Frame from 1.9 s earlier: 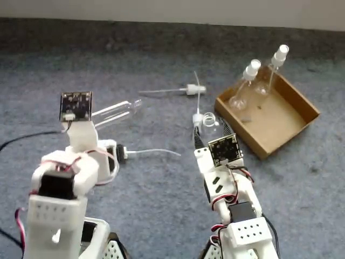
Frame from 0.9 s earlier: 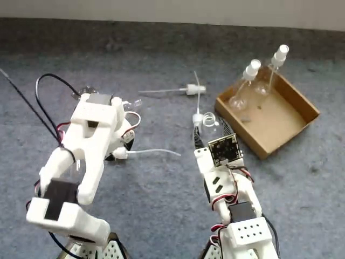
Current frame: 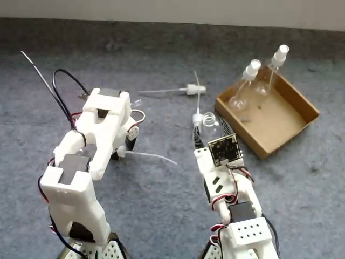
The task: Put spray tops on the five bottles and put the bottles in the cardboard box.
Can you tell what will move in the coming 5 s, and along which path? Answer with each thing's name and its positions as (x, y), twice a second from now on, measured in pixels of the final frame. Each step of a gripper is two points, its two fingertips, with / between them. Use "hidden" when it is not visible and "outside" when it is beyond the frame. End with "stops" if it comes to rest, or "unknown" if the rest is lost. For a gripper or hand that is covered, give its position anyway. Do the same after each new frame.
white spray top with tube: (137, 153) (142, 154) (141, 163) (140, 171) (139, 171) (139, 172) (139, 172) (138, 172) (135, 162) (130, 148) (129, 147)
clear plastic bottle: (210, 133) (210, 133) (210, 133) (210, 133) (210, 133) (210, 133) (210, 133) (210, 133) (201, 136) (193, 138) (199, 136)
left gripper: (114, 158)/(131, 149) (120, 154)/(136, 148) (123, 153)/(142, 154) (127, 152)/(148, 160) (125, 157)/(147, 160) (124, 160)/(148, 160) (127, 160)/(146, 159) (127, 159)/(141, 159) (125, 150)/(139, 151) (121, 136)/(137, 137) (120, 135)/(136, 137)
right gripper: (196, 126)/(220, 118) (196, 126)/(220, 118) (196, 126)/(220, 118) (196, 126)/(220, 118) (196, 126)/(220, 118) (196, 126)/(220, 118) (196, 126)/(220, 118) (196, 126)/(220, 118) (186, 129)/(209, 119) (179, 132)/(200, 121) (183, 128)/(207, 118)

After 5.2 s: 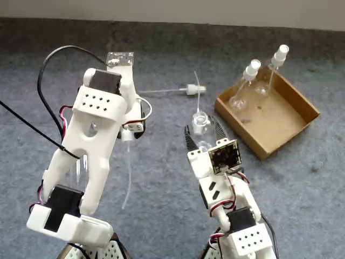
white spray top with tube: (128, 148) (133, 147) (132, 143) (128, 147) (125, 149) (121, 129) (110, 103) (132, 104) (153, 113) (157, 115) (163, 119)
clear plastic bottle: (202, 134) (201, 137) (191, 142) (182, 146) (182, 146) (179, 147) (173, 151) (179, 148) (188, 143) stops
left gripper: (119, 137)/(136, 138) (124, 135)/(141, 137) (123, 123)/(140, 124) (118, 121)/(135, 123) (117, 124)/(135, 125) (110, 110)/(133, 110) (88, 96)/(118, 93) (108, 99)/(140, 99) (131, 105)/(162, 109) (136, 106)/(166, 110) (143, 111)/(171, 114)
right gripper: (187, 125)/(211, 116) (185, 127)/(209, 118) (173, 134)/(196, 122) (164, 139)/(185, 125) (163, 139)/(185, 125) (161, 140)/(183, 127) (155, 144)/(177, 131) (163, 139)/(187, 129) (171, 135)/(195, 125) stops

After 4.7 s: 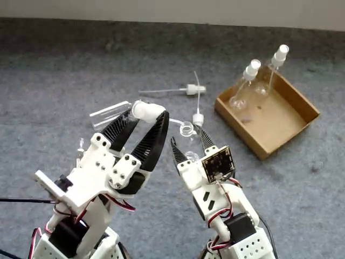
white spray top with tube: (158, 115) (167, 121) (174, 132) (173, 135) (173, 138) (172, 139) (172, 139) (178, 136) (187, 130) (196, 124) (197, 123)
clear plastic bottle: (189, 144) (189, 144) (183, 149) (182, 150) (180, 152) (180, 152) (180, 152) (185, 149) (192, 144) (200, 140) (199, 138)
left gripper: (136, 106)/(167, 111) (148, 113)/(174, 116) (160, 120)/(180, 127) (160, 125)/(180, 131) (159, 130)/(181, 134) (159, 132)/(181, 135) (159, 132)/(181, 135) (160, 131)/(182, 136) (161, 131)/(184, 138) (162, 131)/(185, 140) (170, 142)/(188, 152)
right gripper: (172, 137)/(195, 125) (172, 137)/(195, 125) (164, 148)/(182, 131) (164, 149)/(182, 132) (164, 150)/(182, 134) (164, 151)/(182, 134) (165, 150)/(182, 134) (169, 145)/(188, 130) (176, 137)/(198, 125) (182, 130)/(207, 120) (182, 127)/(208, 119)

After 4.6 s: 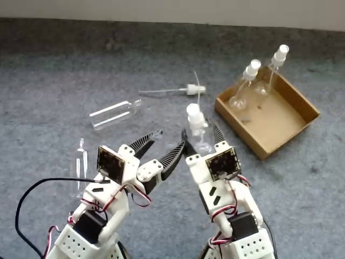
white spray top with tube: (198, 123) (197, 123) (196, 123) (200, 118) (202, 115) (202, 124) (210, 132) (241, 131) (277, 129) (290, 109) (293, 101)
clear plastic bottle: (201, 139) (199, 138) (197, 137) (192, 134) (187, 134) (184, 128) (190, 124) (227, 123) (271, 122) (285, 112) (288, 109)
left gripper: (162, 131)/(185, 140) (171, 144)/(189, 154) (181, 158)/(193, 169) (185, 164)/(194, 174) (180, 159)/(189, 168) (168, 147)/(179, 155) (165, 137)/(173, 141) (165, 134)/(172, 138) stops
right gripper: (184, 128)/(209, 119) (182, 127)/(208, 118) (180, 125)/(208, 117) (181, 120)/(211, 113) (180, 118)/(213, 112) (175, 122)/(202, 111) (183, 121)/(207, 113) (217, 116)/(244, 113) (257, 111)/(287, 113) (276, 98)/(303, 102) (281, 94)/(305, 97)

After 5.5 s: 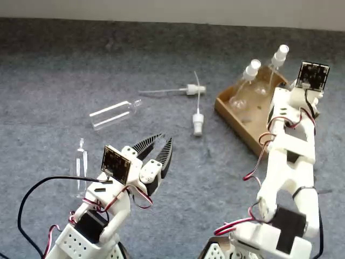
white spray top with tube: (296, 90) hidden hidden hidden hidden hidden hidden hidden hidden (306, 90) (306, 90)
left gripper: (164, 134)/(172, 137) (164, 134)/(172, 137) (164, 134)/(172, 137) (164, 134)/(172, 137) (164, 134)/(172, 137) (164, 134)/(172, 137) (164, 134)/(172, 137) (164, 134)/(172, 137) (164, 133)/(172, 137) (131, 120)/(142, 121) (93, 111)/(104, 110)
right gripper: (284, 84)/(308, 89) (284, 81)/(307, 86) (281, 85)/(305, 90) (281, 85)/(305, 90) (287, 87)/(319, 94) (288, 92)/(323, 99) (287, 95)/(326, 104) (295, 83)/(339, 95) (294, 73)/(343, 87) (255, 90)/(300, 95) (201, 117)/(220, 116)

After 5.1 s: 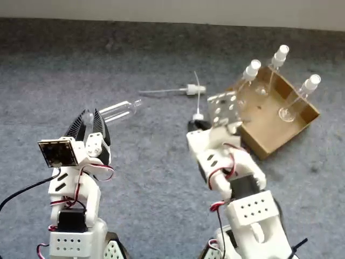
clear plastic bottle: hidden hidden hidden hidden (80, 170) (80, 170) (81, 170) (90, 171) (105, 174) (112, 177) (113, 177)
left gripper: (85, 110)/(96, 108) (76, 118)/(87, 118) (67, 126)/(78, 127) (67, 134)/(78, 135) (69, 141)/(81, 144) (62, 150)/(74, 152) (59, 158)/(70, 159) (69, 160)/(79, 162) (88, 159)/(98, 162) (96, 163)/(105, 166) (93, 168)/(101, 170)
right gripper: (190, 122)/(203, 121) (179, 138)/(188, 137) (168, 154)/(174, 153) (160, 162)/(165, 160) (152, 168)/(157, 165) (152, 168)/(157, 165) (155, 166)/(159, 163) (159, 162)/(164, 160) stops

